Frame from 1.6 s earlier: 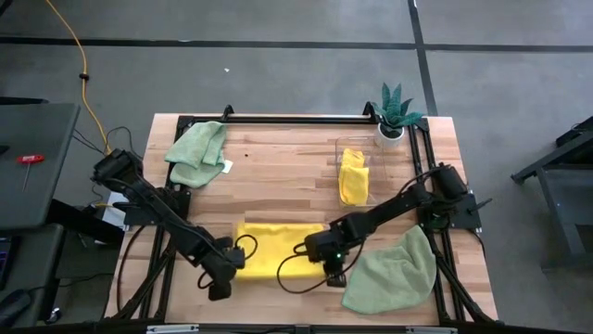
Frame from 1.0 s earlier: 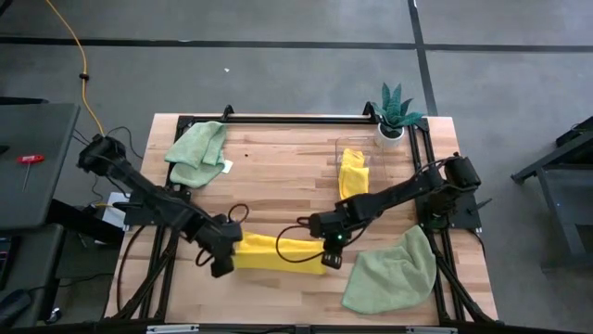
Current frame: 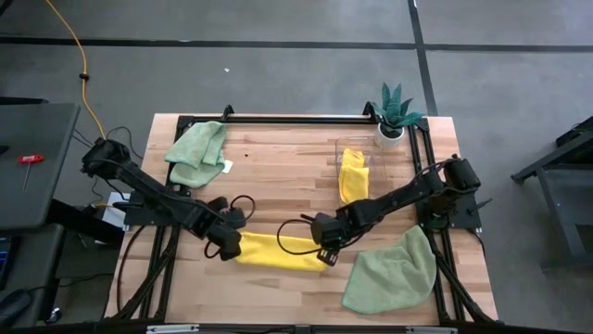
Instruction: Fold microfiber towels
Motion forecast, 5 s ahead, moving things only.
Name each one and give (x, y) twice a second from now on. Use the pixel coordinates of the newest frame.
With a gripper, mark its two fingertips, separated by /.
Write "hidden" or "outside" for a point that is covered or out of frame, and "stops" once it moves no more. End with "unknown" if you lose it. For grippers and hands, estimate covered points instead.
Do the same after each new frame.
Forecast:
yellow microfiber towel: (281, 251) (281, 251) (281, 251) (281, 251) (281, 251) (281, 251) (280, 250) (300, 245) (300, 244) (301, 243) (295, 243)
robot's left gripper: (236, 228)/(237, 232) (239, 230)/(239, 241) (238, 239)/(239, 249) (219, 246)/(224, 250) (226, 240)/(231, 242) (229, 242)/(234, 244) (235, 246)/(240, 248) (248, 239)/(252, 240) (273, 247)/(274, 252) stops
robot's right gripper: (325, 246)/(328, 240) (326, 250)/(328, 236) (327, 271)/(333, 262) (323, 266)/(332, 261) (320, 265)/(330, 263) (313, 257)/(323, 259) (313, 253)/(319, 254) (343, 240)/(344, 240) (341, 238)/(341, 238) (337, 241)/(337, 241) (322, 242)/(322, 242)

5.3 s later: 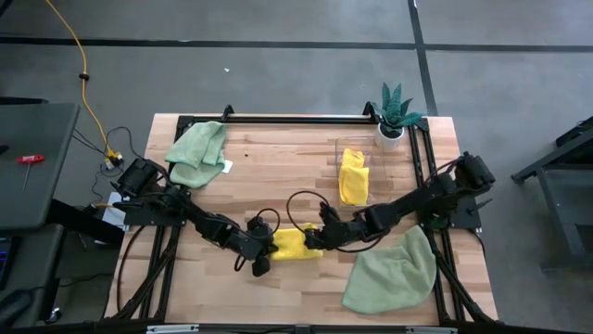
robot's left gripper: (276, 248)/(276, 248) (276, 247)/(276, 247) (277, 248)/(277, 248) (277, 247)/(277, 247) (270, 242)/(270, 242) (267, 233)/(268, 235) (267, 240)/(268, 246) (265, 240)/(266, 247) (265, 245)/(266, 252) (270, 240)/(271, 247) (244, 243)/(244, 251)
robot's right gripper: (305, 243)/(305, 243) (287, 244)/(287, 244) (287, 244)/(288, 244) (277, 245)/(286, 243) (293, 235)/(302, 229) (315, 246)/(327, 240) (314, 249)/(325, 245) (315, 243)/(323, 244) (306, 243)/(315, 245) (296, 244)/(304, 246) (298, 238)/(299, 238)

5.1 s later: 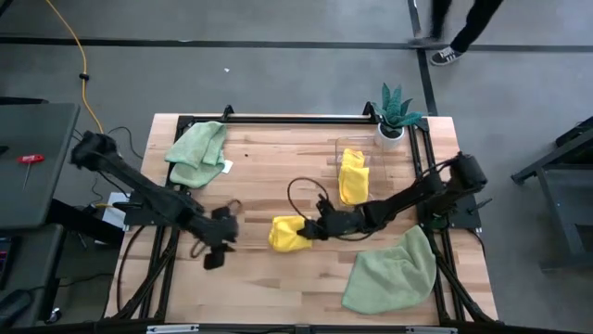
yellow microfiber towel: (291, 234) (288, 213) (315, 184) (362, 148) (372, 139) (362, 146) (366, 160) (369, 173) (370, 183) (363, 175) (358, 178)
robot's left gripper: (236, 243)/(236, 250) (234, 211)/(235, 218) (233, 209)/(234, 217) (234, 205)/(235, 212) (234, 205)/(235, 213) (235, 197)/(236, 206) (235, 187)/(237, 195) stops
robot's right gripper: (297, 232)/(298, 232) (296, 216)/(296, 216) (314, 176)/(314, 176) (368, 148)/(368, 148) (380, 138)/(380, 138) (371, 142)/(371, 142) (372, 159)/(372, 159) (387, 179)/(387, 179) (372, 180)/(372, 180) (368, 174)/(368, 174) (361, 179)/(361, 179)

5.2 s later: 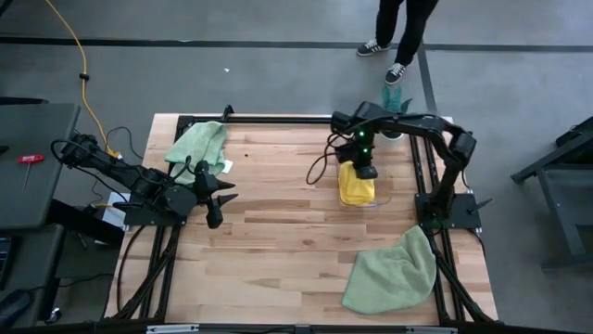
robot's left gripper: (236, 187)/(238, 194) (236, 187)/(238, 194) (236, 187)/(238, 194) (236, 186)/(238, 193) (236, 186)/(238, 193) (237, 192)/(238, 199) (234, 174)/(235, 183) (246, 190)/(245, 197) (269, 231)/(268, 239) (267, 236)/(265, 245) (263, 241)/(260, 250)
robot's right gripper: (358, 177)/(358, 177) (354, 174)/(354, 174) (352, 174)/(352, 173) (356, 167)/(355, 159) (347, 140)/(350, 132) (313, 164)/(315, 157) (299, 179)/(300, 171) (299, 191)/(300, 182) (324, 239)/(323, 230) (364, 289)/(368, 280) (350, 298)/(359, 294)

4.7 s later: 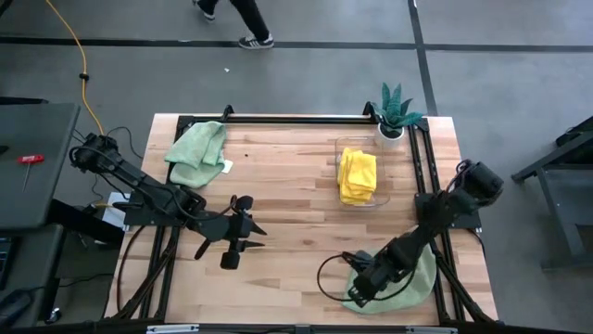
green microfiber towel: (393, 275) (391, 275) (350, 263) (348, 262) (347, 262) (347, 262) (335, 251) (302, 224) (268, 205) (258, 219) (255, 235)
robot's left gripper: (267, 236)/(265, 245) (252, 241)/(249, 250) (240, 246)/(238, 255) (258, 228)/(259, 237) (289, 224)/(293, 233) (294, 231)/(300, 239) (297, 238)/(298, 239) (279, 198)/(279, 198) (257, 221)/(257, 221) (235, 288)/(235, 288) (235, 290)/(235, 290)
robot's right gripper: (362, 296)/(369, 290) (344, 299)/(353, 297) (297, 242)/(305, 241) (288, 227)/(292, 222) (307, 218)/(312, 211) (307, 218)/(312, 212) (308, 218)/(313, 212) (307, 217)/(312, 211) (306, 217)/(310, 209) (300, 206)/(305, 200) (288, 215)/(289, 204)

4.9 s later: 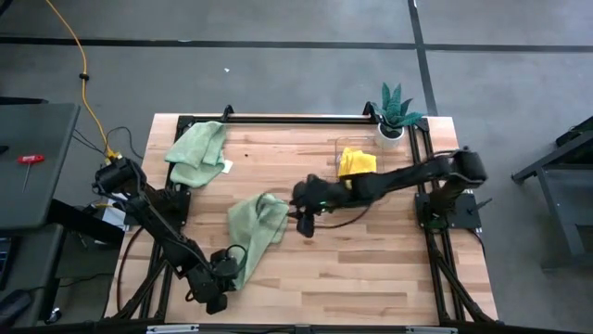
robot's left gripper: (235, 290)/(235, 290) (236, 288)/(236, 288) (236, 288)/(236, 288) (236, 288)/(236, 288) (237, 287)/(237, 287) (237, 286)/(237, 286) (238, 286)/(238, 286) (238, 286)/(238, 286) (238, 286)/(238, 287) (236, 293)/(236, 293) (247, 230)/(247, 230)
robot's right gripper: (287, 214)/(290, 205) (286, 216)/(286, 206) (280, 203)/(281, 193) (267, 165)/(271, 156) (267, 192)/(265, 183) (277, 205)/(273, 196) (281, 210)/(276, 201) (277, 204)/(273, 195) (275, 204)/(272, 197) (273, 193)/(273, 193) (294, 182)/(294, 182)

